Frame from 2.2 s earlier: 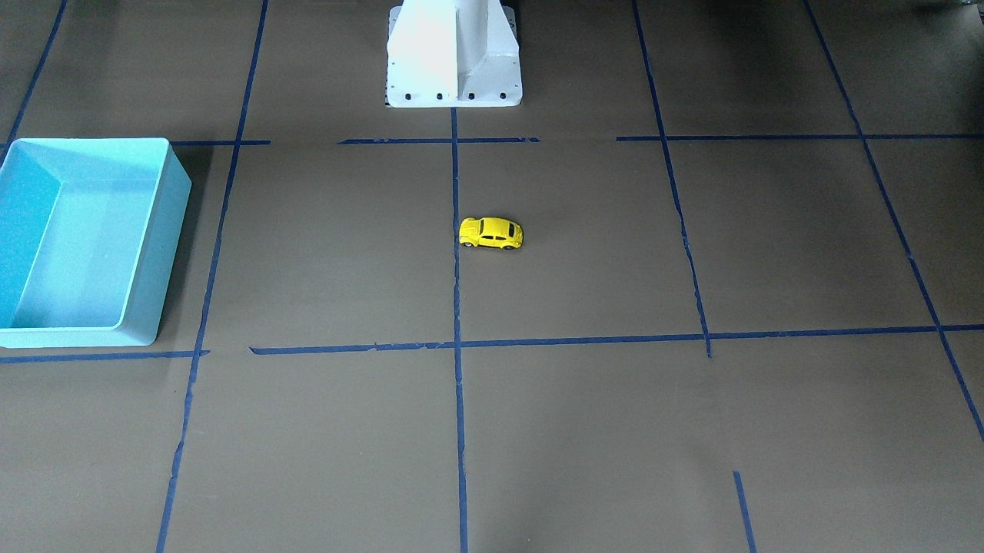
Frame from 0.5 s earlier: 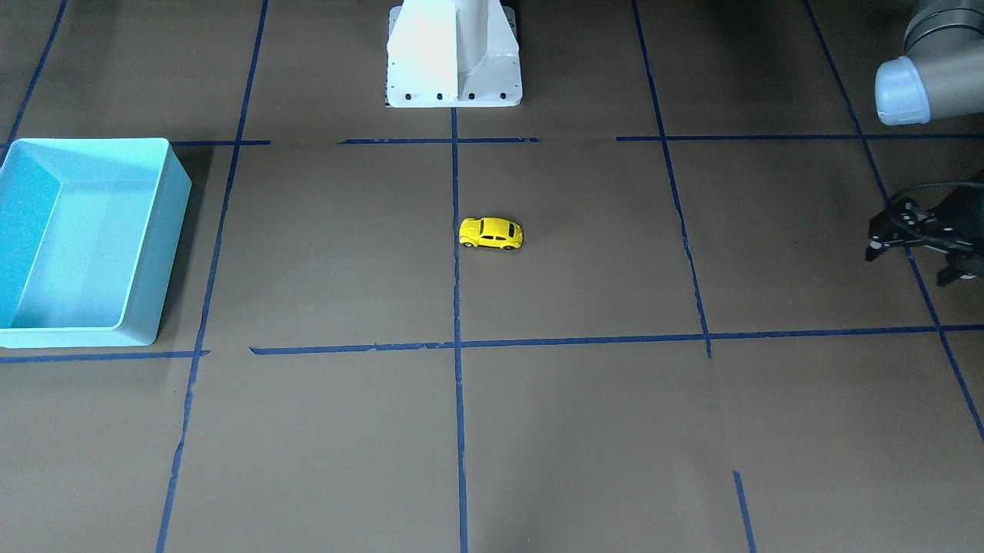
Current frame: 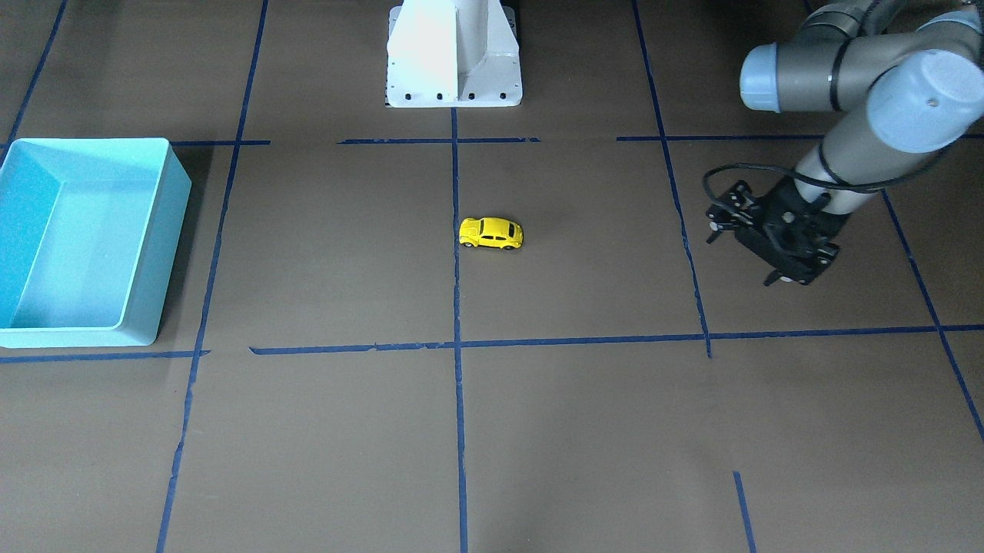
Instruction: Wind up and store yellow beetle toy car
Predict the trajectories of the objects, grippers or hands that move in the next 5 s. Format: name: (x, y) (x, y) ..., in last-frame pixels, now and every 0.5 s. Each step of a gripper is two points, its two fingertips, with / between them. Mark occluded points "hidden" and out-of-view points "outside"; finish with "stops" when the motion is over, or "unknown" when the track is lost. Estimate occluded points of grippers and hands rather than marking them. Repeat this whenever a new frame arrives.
yellow beetle toy car: (490, 233) (490, 233) (490, 233) (490, 233) (490, 233) (490, 233) (490, 233) (492, 236) (496, 245) (491, 252) (483, 254)
robot's left gripper: (763, 279)/(710, 241) (606, 247)/(572, 200) (523, 226)/(501, 177) (509, 243)/(505, 194) (504, 245)/(504, 199) (498, 250)/(497, 205) (498, 255)/(497, 211) (496, 248)/(496, 226) (500, 254)/(499, 232) (500, 267)/(500, 245) (487, 268)/(488, 246)

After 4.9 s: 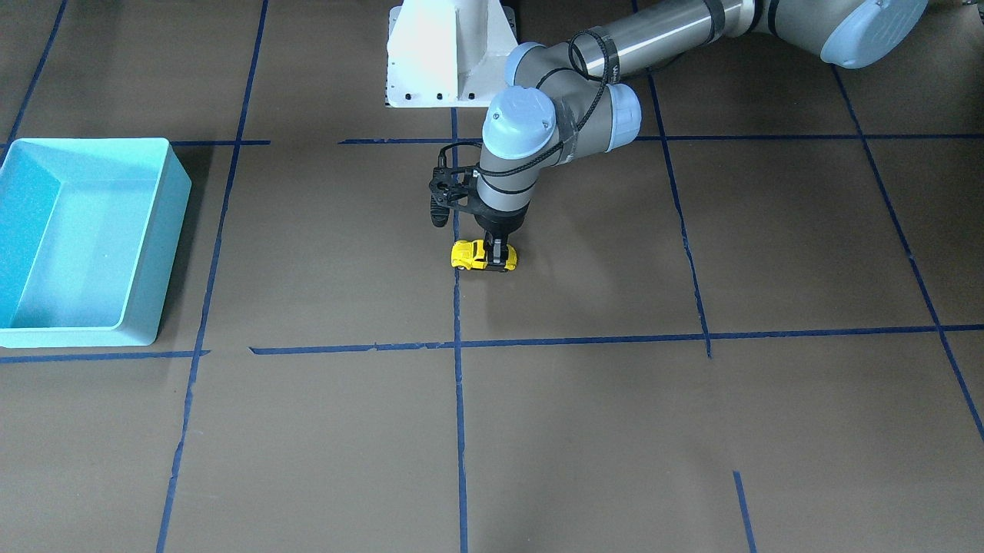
yellow beetle toy car: (483, 255) (482, 253) (482, 250) (482, 249) (485, 250) (485, 250) (487, 250) (491, 250) (494, 250) (499, 250) (507, 249)
robot's left gripper: (489, 268)/(490, 246) (488, 269)/(489, 246) (483, 262)/(484, 240) (489, 263)/(490, 241) (490, 263)/(491, 241) (491, 263)/(491, 242) (491, 263)/(492, 241) (491, 263)/(492, 241) (495, 263)/(495, 242) (507, 261)/(507, 240) (515, 260)/(515, 239)

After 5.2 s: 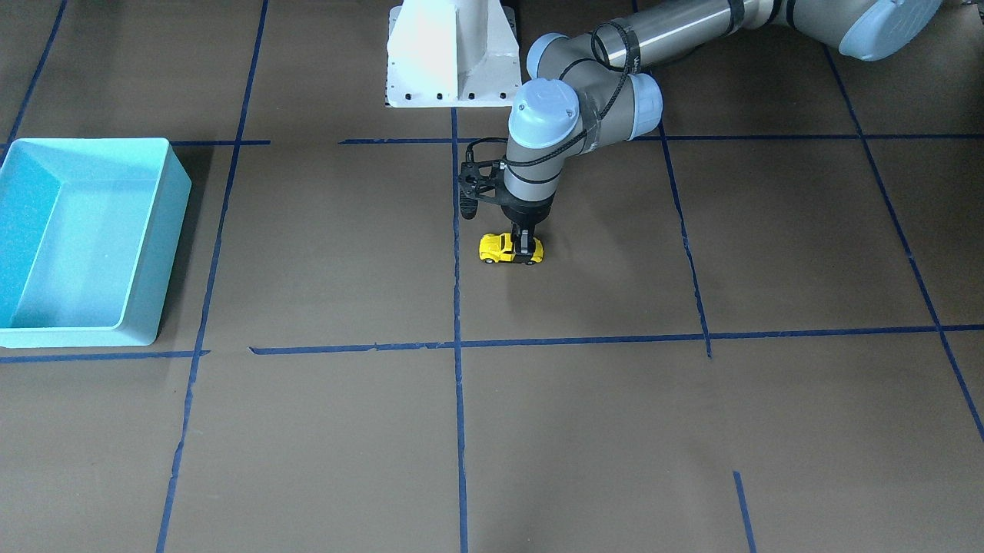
yellow beetle toy car: (510, 249) (515, 248) (520, 247) (526, 246) (529, 245) (533, 244) (536, 242) (525, 240) (475, 237) (426, 234) (373, 231)
robot's left gripper: (517, 261)/(517, 239) (523, 260)/(522, 238) (526, 260)/(525, 238) (532, 258)/(531, 237) (535, 257)/(534, 236) (539, 255)/(538, 234) (542, 255)/(541, 234) (548, 253)/(547, 232) (552, 256)/(550, 224) stops

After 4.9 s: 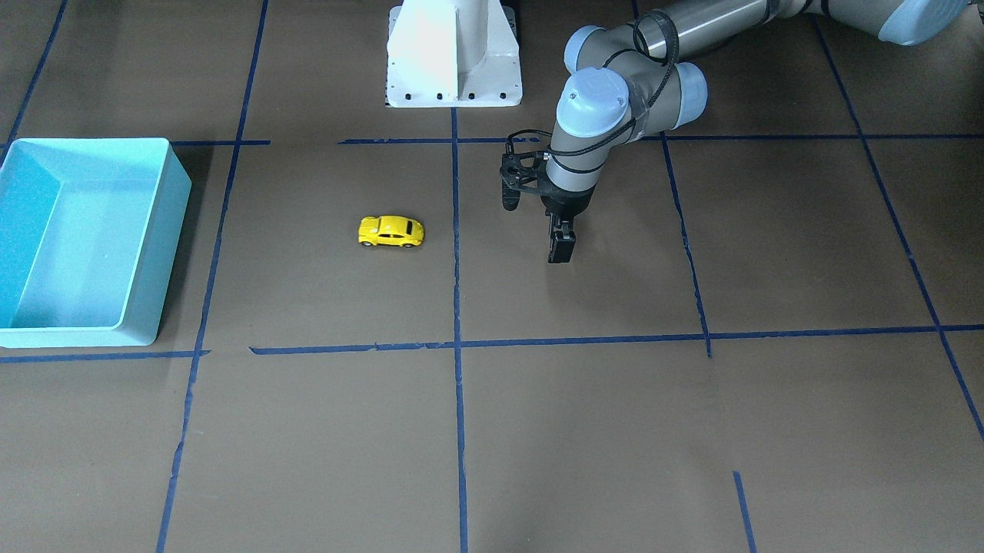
yellow beetle toy car: (391, 232) (327, 229) (305, 227) stops
robot's left gripper: (554, 261)/(551, 218) (556, 261)/(553, 217) (575, 262)/(571, 218) (656, 284)/(638, 236) (804, 314)/(762, 264) (934, 310)/(873, 268) outside/(982, 244) outside outside stops
robot's right gripper: outside outside outside outside outside outside (107, 173)/(49, 223) (196, 186)/(173, 236) (243, 186)/(233, 233) (257, 185)/(250, 231) (270, 190)/(263, 236)

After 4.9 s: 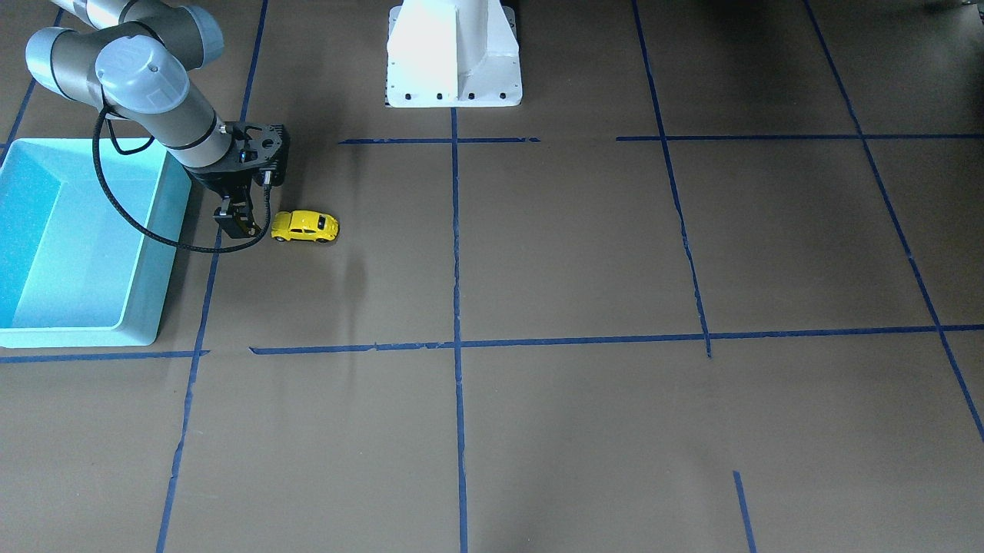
yellow beetle toy car: (304, 227) (308, 227) (311, 227) (311, 224) (314, 220) (317, 216) (306, 208) (259, 189) (192, 176) (74, 179) (44, 194)
robot's right gripper: (266, 186)/(258, 232) (288, 208)/(281, 253) (300, 212)/(292, 256) (294, 202)/(286, 246) (303, 194)/(297, 237) (310, 193)/(304, 232) (318, 201)/(314, 221) (295, 188)/(290, 209) (189, 152)/(178, 176) (55, 154)/(42, 179) (20, 200)/(8, 224)

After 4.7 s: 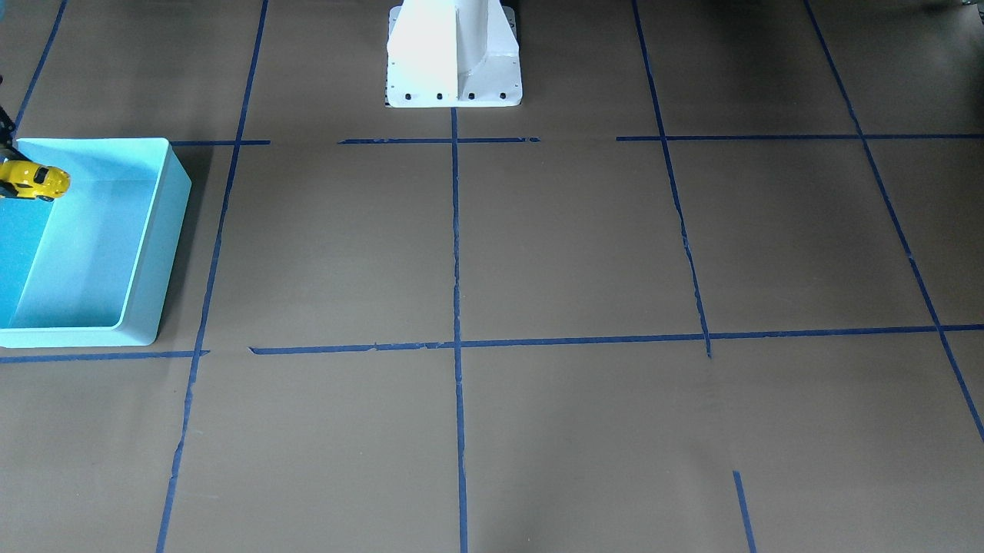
yellow beetle toy car: (29, 180) (53, 203) (77, 226) (101, 248) (103, 253) (106, 257) stops
robot's right gripper: (28, 166)/(15, 191) (36, 212)/(24, 236) (82, 226)/(73, 249) (101, 236)/(93, 259) (107, 234)/(97, 265) (105, 216)/(88, 265) (22, 210)/outside outside outside outside outside

